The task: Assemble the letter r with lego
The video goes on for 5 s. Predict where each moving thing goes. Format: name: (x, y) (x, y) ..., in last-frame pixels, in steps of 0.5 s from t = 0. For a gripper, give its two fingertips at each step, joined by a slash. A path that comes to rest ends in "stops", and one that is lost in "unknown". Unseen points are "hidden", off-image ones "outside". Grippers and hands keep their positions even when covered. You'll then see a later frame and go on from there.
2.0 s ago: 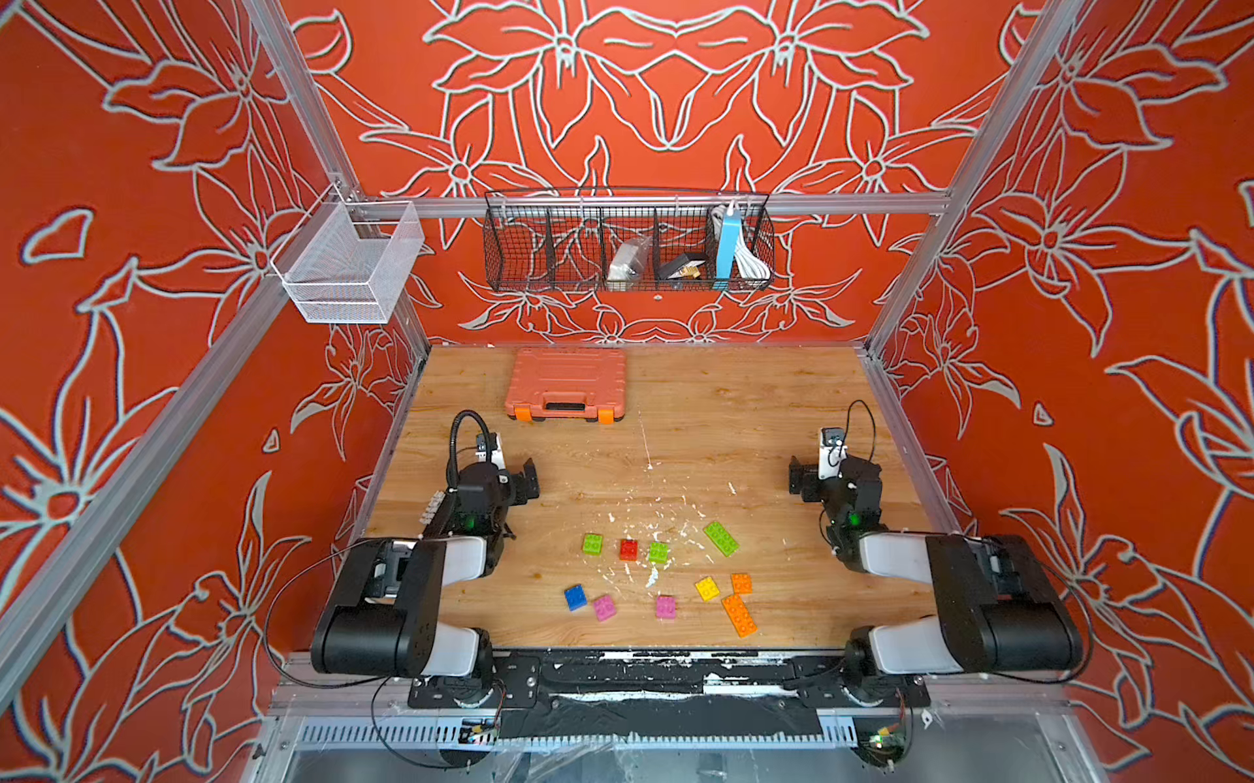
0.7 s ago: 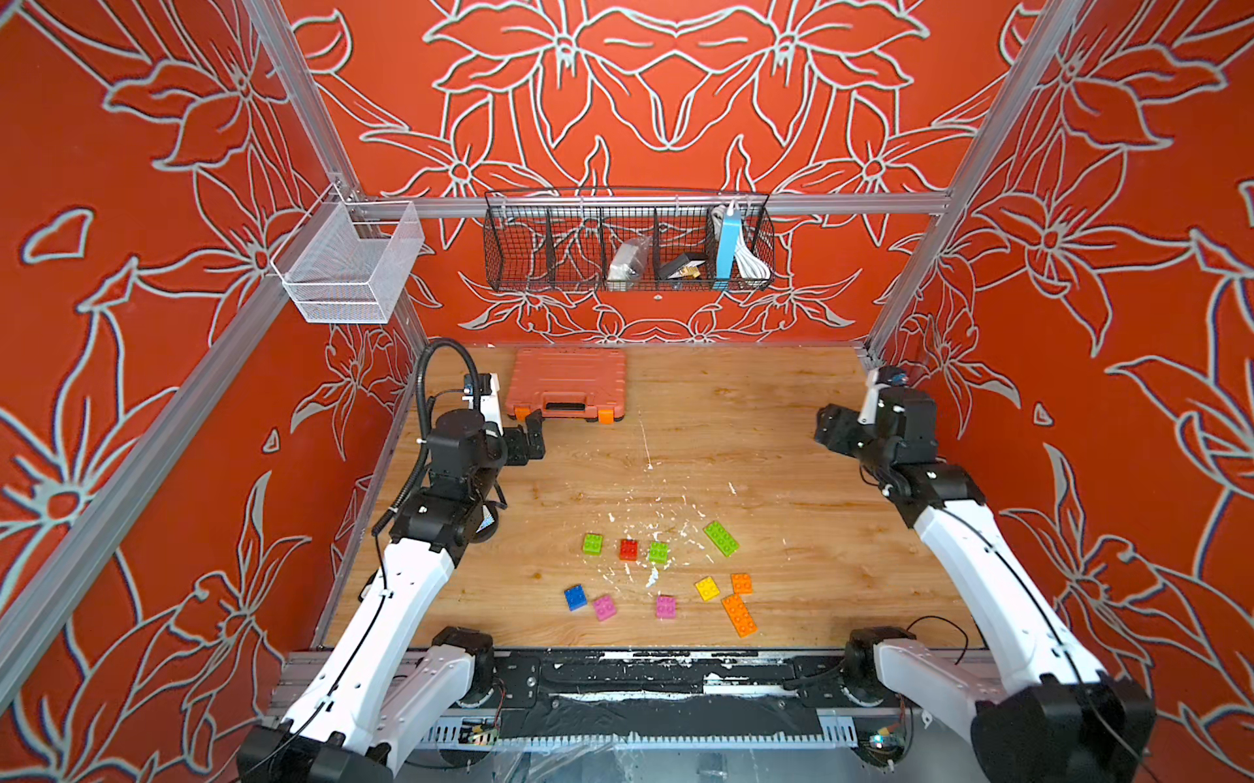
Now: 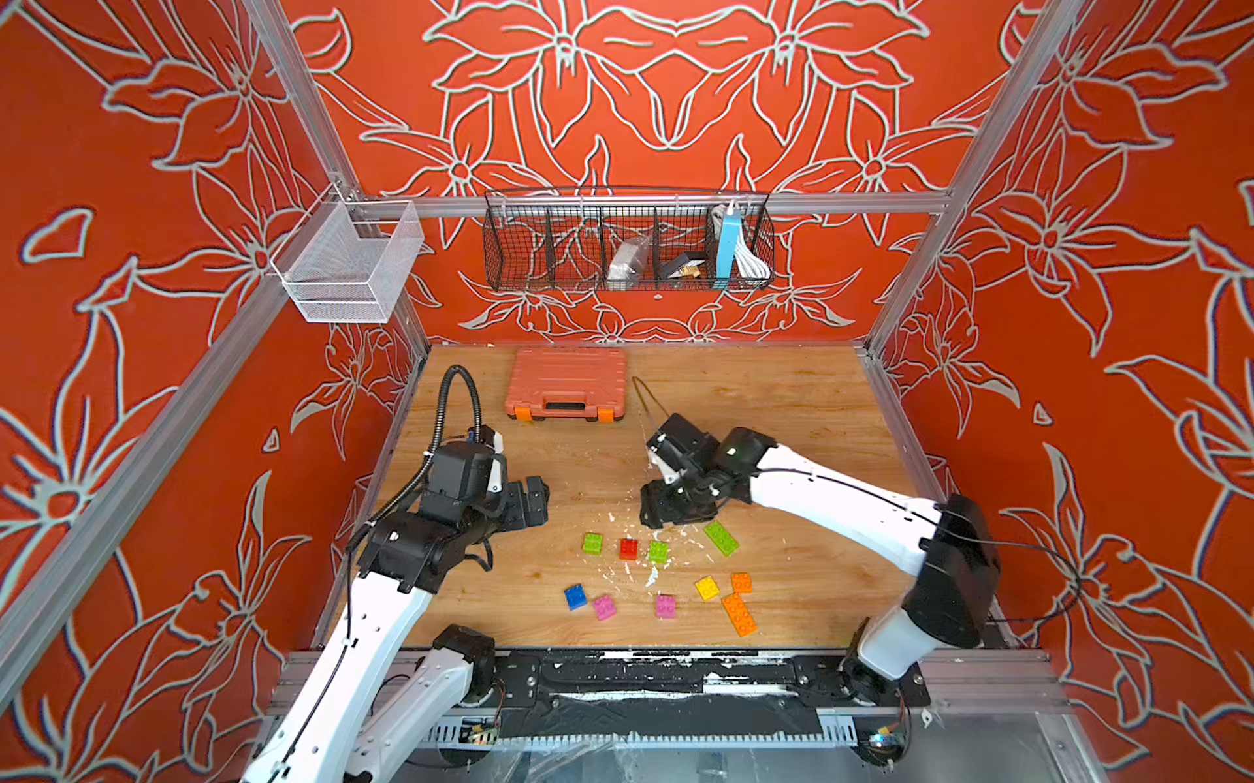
robot's left gripper: (493, 499)/(547, 492) (482, 517)/(535, 506) (481, 516)/(534, 506) (481, 514)/(534, 505) (481, 514)/(534, 505) (481, 514)/(534, 505) (482, 514)/(534, 505) (483, 516)/(536, 506) (475, 549)/(528, 523) (473, 592)/(529, 566) (474, 598)/(529, 580)
robot's right gripper: (643, 520)/(675, 516) (609, 541)/(639, 537) (619, 547)/(643, 545) (622, 551)/(640, 549) (623, 549)/(643, 547) (624, 548)/(643, 545) (627, 548)/(641, 545) (633, 518)/(644, 506) (611, 526)/(617, 513) (589, 530)/(593, 516) (587, 542)/(590, 527)

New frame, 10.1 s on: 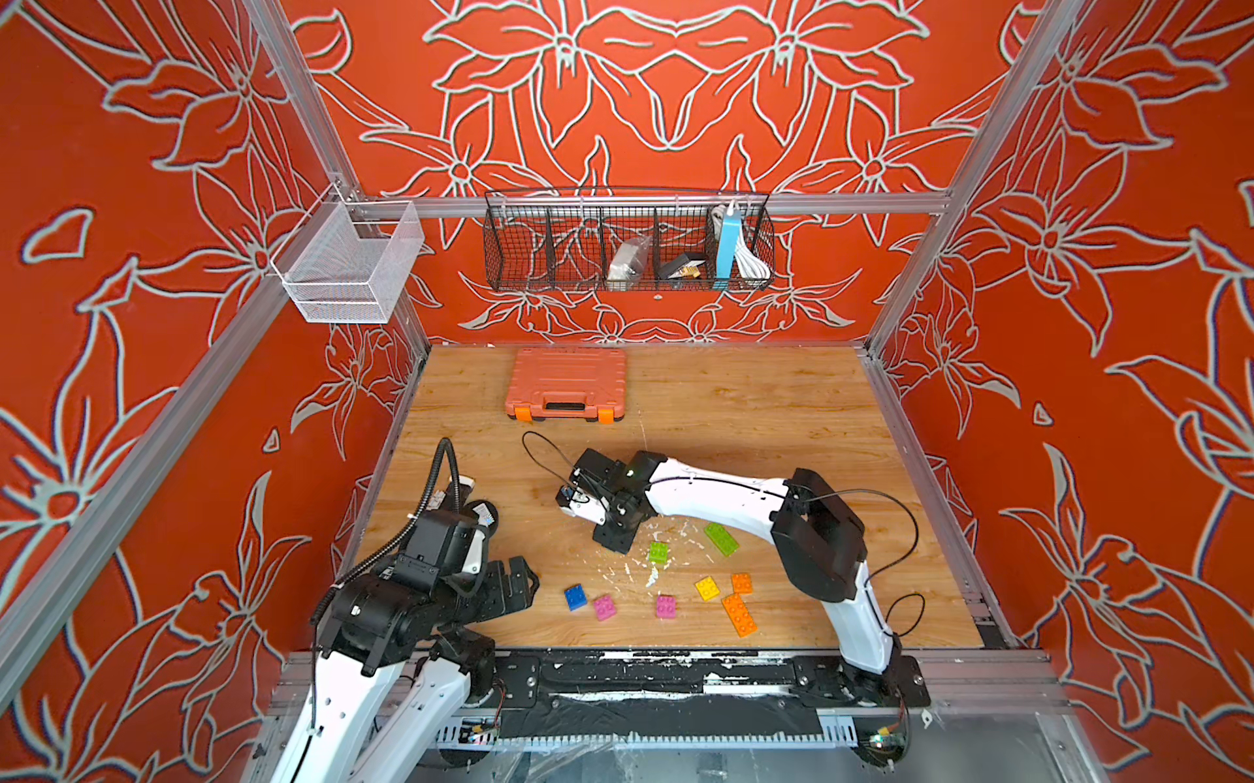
small lime green lego brick: (658, 552) (661, 553) (663, 554) (664, 554) (664, 554) (664, 554) hidden (682, 527) stops
robot's right gripper: (614, 546)/(619, 532) (625, 548)/(632, 535) (645, 560)/(654, 543) (652, 548)/(665, 527) (675, 550)/(688, 535) (662, 561)/(675, 545) (671, 550)/(684, 538) (694, 535)/(714, 522) (717, 536)/(738, 526) (713, 545)/(731, 536) (716, 544)/(727, 538)

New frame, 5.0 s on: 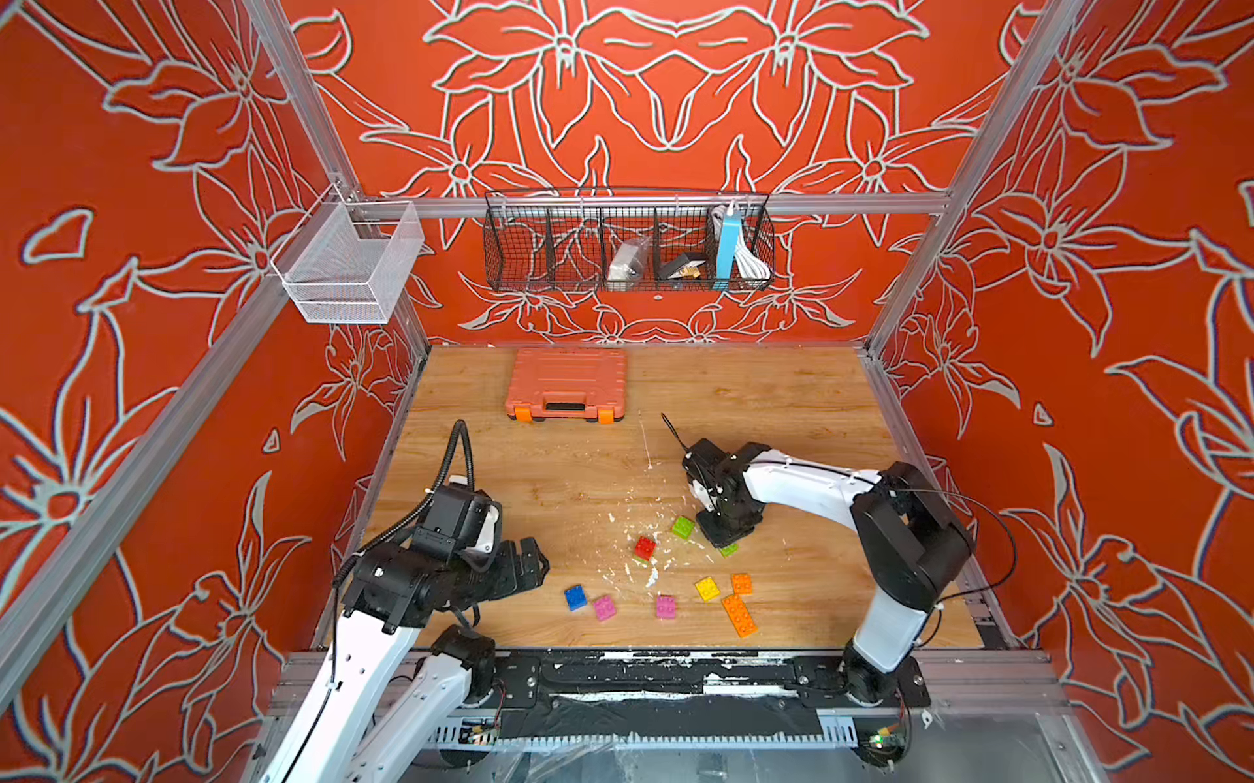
robot's left gripper: (496, 585)/(548, 567) (511, 581)/(560, 568) (519, 582)/(567, 572) (519, 582)/(567, 571) (517, 582)/(565, 567) (518, 578)/(564, 561) (518, 578)/(564, 561) (518, 578)/(564, 561) (516, 566)/(562, 548) (571, 510)/(617, 505) (603, 500)/(640, 498)
robot's right gripper: (716, 544)/(727, 538) (711, 546)/(724, 541) (701, 565)/(714, 559) (694, 566)/(706, 559) (698, 573)/(710, 566) (695, 577)/(707, 570) (693, 576)/(705, 569) (690, 564)/(703, 558) (702, 557)/(714, 548) (720, 510)/(729, 499) (697, 531)/(703, 519)

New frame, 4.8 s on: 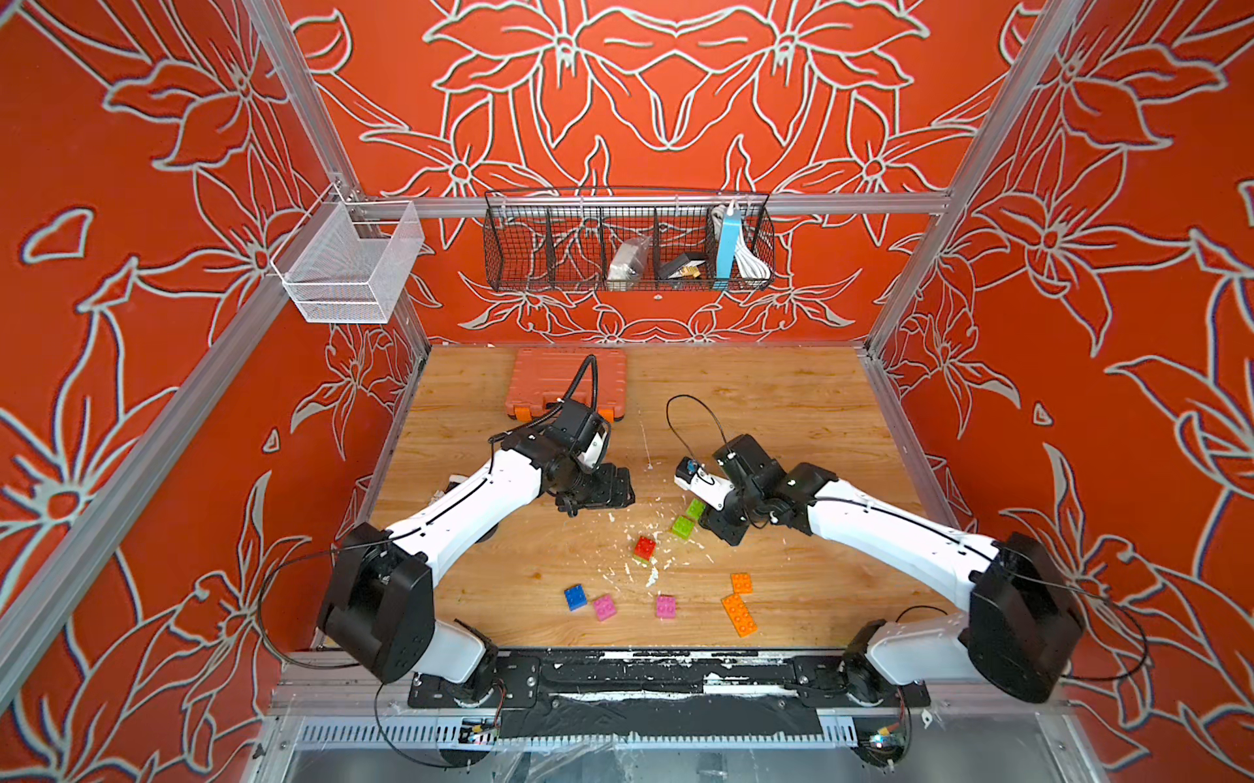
robot's left gripper: (594, 502)/(634, 499) (621, 497)/(651, 495) (628, 494)/(647, 491) (609, 485)/(634, 485) (603, 490)/(631, 491) (603, 490)/(632, 492) (602, 491)/(632, 493) (602, 491)/(632, 493) (600, 494)/(631, 496) (600, 494)/(630, 496) (581, 517)/(615, 519)

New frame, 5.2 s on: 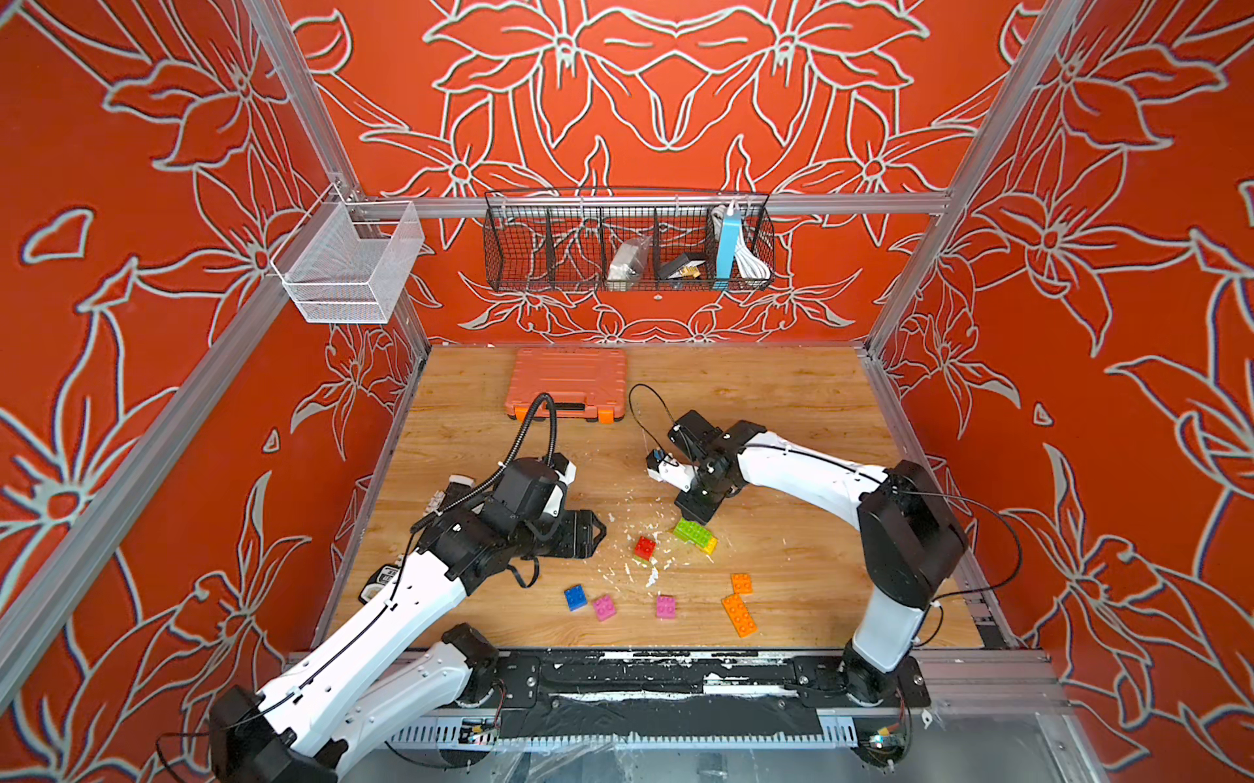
long lime green lego brick: (694, 532) (694, 534) (694, 534) (694, 535) (696, 536) hidden hidden (697, 539) (695, 542) (679, 542) (664, 542)
small yellow lego brick: (707, 544) (709, 544) (709, 544) (709, 545) (709, 547) (709, 548) (709, 548) (709, 548) (706, 552) (691, 552) (676, 552)
robot's left gripper: (570, 531)/(605, 532) (569, 537)/(604, 539) (569, 538)/(605, 540) (569, 538)/(605, 540) (574, 543)/(611, 548) (563, 553)/(603, 562) (561, 558)/(603, 568) (561, 559)/(602, 569) (545, 562)/(588, 573) (514, 576)/(560, 586) (510, 577)/(557, 589)
robot's right gripper: (685, 518)/(690, 511) (684, 525)/(689, 517) (684, 527)/(689, 520) (683, 527)/(689, 519) (679, 520)/(691, 504) (686, 546)/(698, 523) (684, 546)/(694, 525) (683, 541)/(690, 526) (680, 539)/(688, 527) (659, 516)/(667, 504) (646, 543)/(653, 528)

